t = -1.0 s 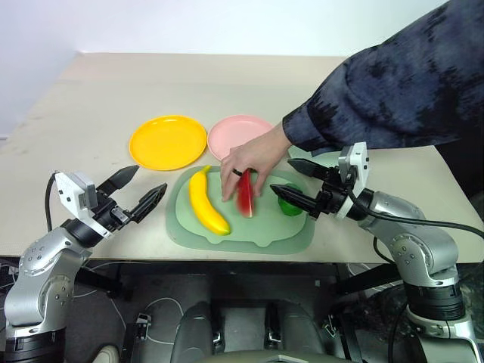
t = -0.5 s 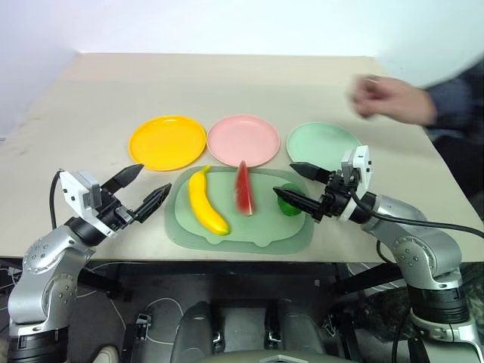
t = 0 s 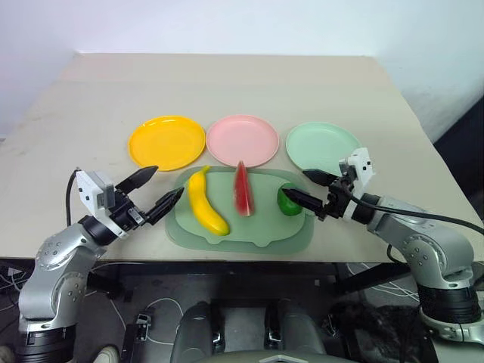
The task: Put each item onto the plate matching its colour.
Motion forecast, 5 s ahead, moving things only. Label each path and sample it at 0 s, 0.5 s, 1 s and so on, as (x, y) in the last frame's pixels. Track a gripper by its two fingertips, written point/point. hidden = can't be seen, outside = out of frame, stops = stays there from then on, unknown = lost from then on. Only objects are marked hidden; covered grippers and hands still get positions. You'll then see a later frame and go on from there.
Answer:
green lime: (290, 200) (301, 182) (314, 161) (321, 143) (317, 142) (317, 142) (317, 142) (314, 142) (314, 142) hidden hidden
red watermelon slice: (244, 191) (243, 191) (242, 191) (241, 191) (241, 191) (241, 191) (239, 188) (236, 183) (231, 150) (231, 137) (233, 137)
left gripper: (158, 166)/(185, 187) (158, 168)/(185, 188) (155, 169)/(182, 189) (150, 171)/(178, 190) (146, 168)/(175, 188) (161, 165)/(188, 185) (161, 175)/(186, 194) (158, 177)/(184, 197) (154, 177)/(181, 196) stops
right gripper: (281, 188)/(302, 171) (288, 178)/(310, 164) (300, 162)/(321, 148) (302, 149)/(323, 136) (272, 154)/(294, 142) (239, 181)/(259, 175) (223, 197)/(243, 185) (228, 196)/(242, 181) (229, 164)/(243, 150) (229, 148)/(244, 135) (226, 137)/(244, 125)

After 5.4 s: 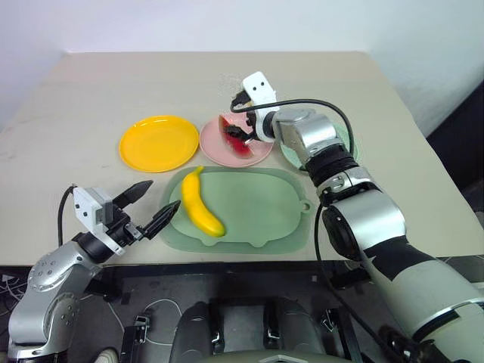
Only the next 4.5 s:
yellow banana: (199, 204) (199, 204) (201, 204) (202, 204) (204, 204) (202, 199) (175, 167) (155, 142) (160, 143) (163, 141)
left gripper: (154, 181)/(181, 200) (152, 179)/(181, 197) (157, 181)/(191, 192) (171, 184)/(208, 190) (184, 187)/(217, 190) (189, 183)/(210, 185) (161, 154)/(181, 154) (140, 134)/(158, 131) (145, 133)/(168, 132) (149, 138)/(188, 138)
right gripper: (224, 129)/(245, 117) (239, 151)/(260, 131) (251, 174)/(270, 151) (255, 171)/(274, 148) (258, 169)/(278, 146) (258, 168)/(277, 146) (252, 167)/(272, 145) (246, 162)/(266, 140) (244, 161)/(265, 138) (247, 160)/(268, 137)

